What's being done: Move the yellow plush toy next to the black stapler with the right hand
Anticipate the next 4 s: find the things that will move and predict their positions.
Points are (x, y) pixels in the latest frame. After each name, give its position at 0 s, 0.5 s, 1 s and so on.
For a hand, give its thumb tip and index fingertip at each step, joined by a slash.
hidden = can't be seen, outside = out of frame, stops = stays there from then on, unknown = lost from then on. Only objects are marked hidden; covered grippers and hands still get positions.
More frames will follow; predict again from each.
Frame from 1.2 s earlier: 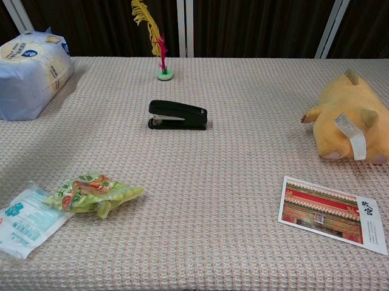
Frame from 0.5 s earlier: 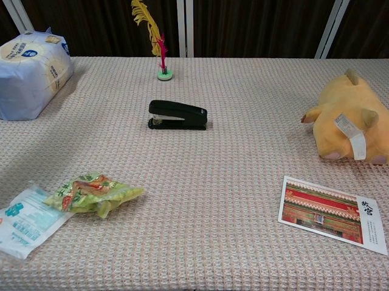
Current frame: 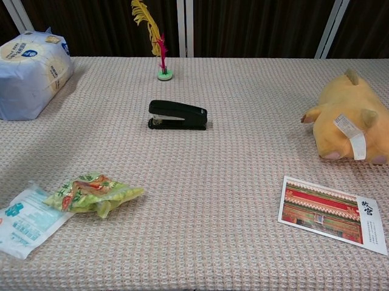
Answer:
yellow plush toy: (353, 119) (350, 119) (345, 118) (342, 109) (317, 89) (273, 91) (256, 116) (257, 111) (260, 112)
right robot hand: outside (388, 144)/(323, 104) (386, 145)/(318, 105) (381, 136)/(316, 97) (350, 113)/(298, 76) (301, 112)/(252, 79) (286, 135)/(237, 101) (298, 126)/(246, 58) outside

